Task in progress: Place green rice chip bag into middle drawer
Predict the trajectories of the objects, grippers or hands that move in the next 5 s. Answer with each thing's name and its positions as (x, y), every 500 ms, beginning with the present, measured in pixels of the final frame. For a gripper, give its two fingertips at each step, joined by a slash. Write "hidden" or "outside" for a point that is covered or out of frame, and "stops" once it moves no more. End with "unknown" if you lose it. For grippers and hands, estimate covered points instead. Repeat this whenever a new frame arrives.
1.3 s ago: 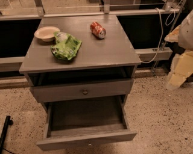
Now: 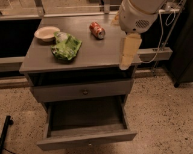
green rice chip bag: (66, 46) (66, 46) (66, 46) (66, 46) (66, 46) (66, 46) (66, 46) (66, 46) (65, 46) (68, 46) (70, 46)
robot gripper: (112, 24)/(123, 69) (100, 25)/(118, 68) (83, 32)/(108, 68) (81, 36)/(109, 69) (72, 38)/(105, 67) (64, 37)/(101, 61) (55, 38)/(95, 54) (48, 39)/(87, 49) (51, 44)/(80, 52) (55, 44)/(79, 54) (59, 45)/(78, 55)

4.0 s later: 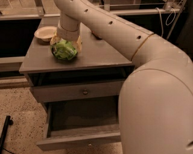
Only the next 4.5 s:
green rice chip bag: (65, 46) (68, 46) (70, 46) (77, 51) (96, 66) (106, 92) (111, 112) (109, 111) (105, 107) (103, 119)
robot gripper: (51, 44)/(80, 52) (55, 44)/(79, 54) (59, 45)/(78, 55) (67, 50)/(83, 62) (84, 66)/(99, 80) (95, 93)/(104, 103) (104, 109)/(109, 118) (103, 109)/(108, 116) (100, 105)/(103, 112) (97, 101)/(102, 118)

